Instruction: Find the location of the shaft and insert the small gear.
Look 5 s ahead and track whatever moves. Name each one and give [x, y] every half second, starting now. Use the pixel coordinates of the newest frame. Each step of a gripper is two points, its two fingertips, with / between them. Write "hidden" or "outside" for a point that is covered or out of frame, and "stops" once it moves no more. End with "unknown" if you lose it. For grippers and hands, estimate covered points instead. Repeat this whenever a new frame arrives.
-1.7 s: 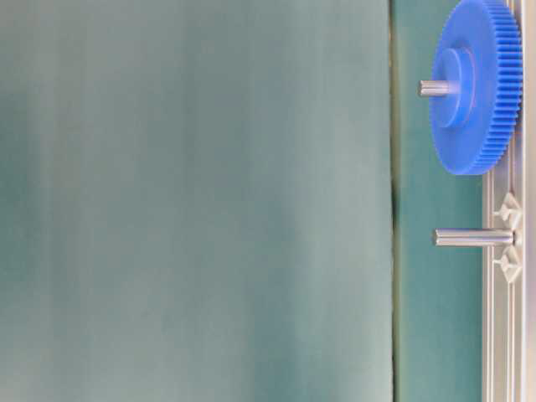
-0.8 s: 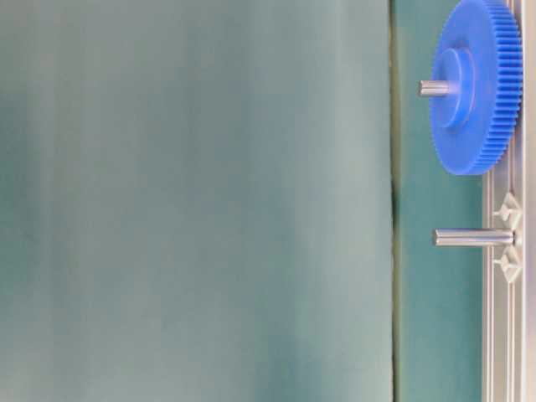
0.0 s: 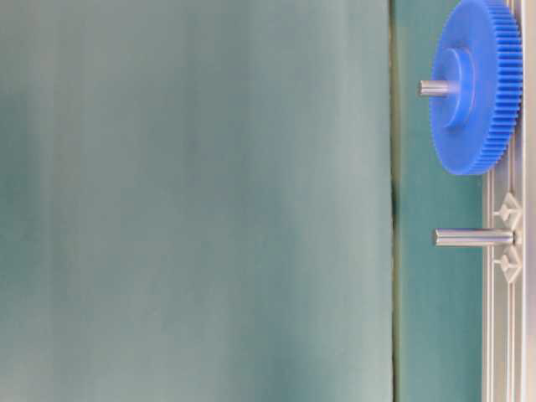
robot's left gripper: outside outside [415, 383]/[417, 386] [489, 352]/[492, 354] [513, 318]/[518, 319] outside outside outside outside [534, 288]/outside outside

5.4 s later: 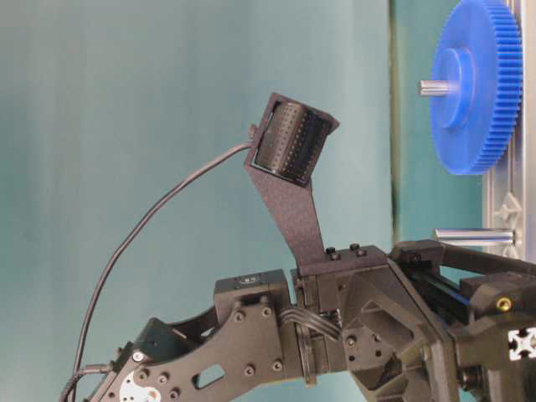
small blue gear: hidden hidden hidden hidden hidden [531, 299] [477, 285] [386, 249] [327, 235] [281, 229] [271, 226]
robot's left gripper: outside outside outside outside outside [488, 282]/outside [427, 262]/[472, 286] [331, 232]/[354, 253] [291, 220]/[305, 238] [248, 217]/[255, 232] [230, 212]/[235, 221]

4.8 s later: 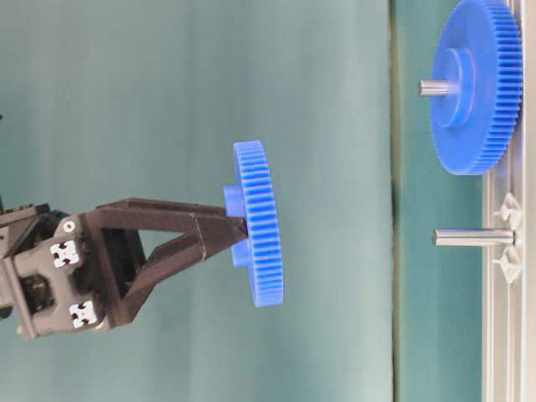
small blue gear: [256, 224] [300, 230] [343, 237] [379, 235] [416, 239] [431, 237] stops
robot's left gripper: [231, 215]/[235, 224] [241, 219]/[247, 228] [293, 220]/[307, 228] [334, 222]/[355, 229] [372, 231]/[398, 237] [391, 233]/[420, 239] [388, 232]/[415, 237] [392, 246]/[419, 254] [386, 229]/[413, 240] [385, 225]/[412, 236] [384, 223]/[410, 232]

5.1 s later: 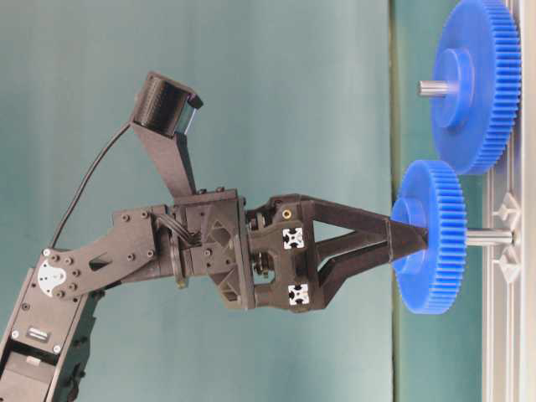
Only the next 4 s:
small blue gear: [430, 237] [442, 238] [464, 239] [470, 238] stops
robot's left gripper: [383, 223]/[409, 232] [382, 223]/[410, 224] [360, 207]/[383, 202] [355, 202]/[378, 197] [364, 217]/[389, 218] [349, 222]/[371, 224] [335, 222]/[356, 226] [335, 221]/[356, 227] [337, 230]/[358, 239]

